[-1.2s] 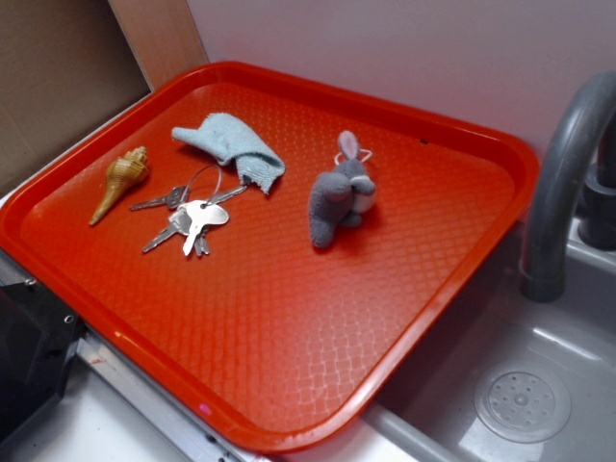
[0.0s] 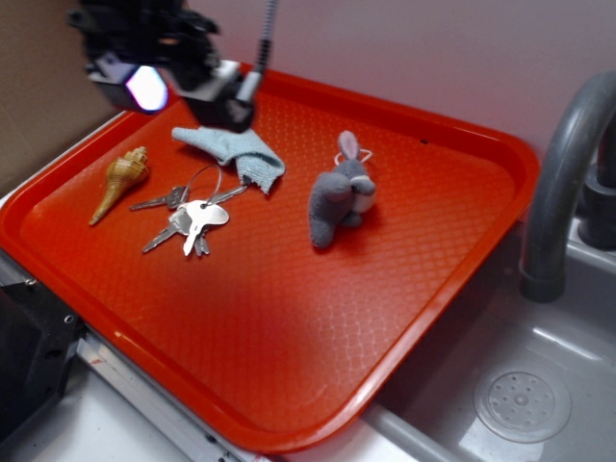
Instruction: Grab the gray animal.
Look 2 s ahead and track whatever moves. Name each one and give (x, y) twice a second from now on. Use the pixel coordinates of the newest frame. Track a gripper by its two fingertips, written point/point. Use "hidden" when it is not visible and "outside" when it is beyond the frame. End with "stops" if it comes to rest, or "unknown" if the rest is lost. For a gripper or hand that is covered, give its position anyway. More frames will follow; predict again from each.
gray plush bunny: (340, 195) (337, 195) (323, 195) (309, 194) (300, 193)
robot's right gripper: (171, 97)/(240, 106) (267, 131)/(337, 143) (323, 182)/(387, 197) (337, 204)/(386, 219) (260, 119)/(301, 132)

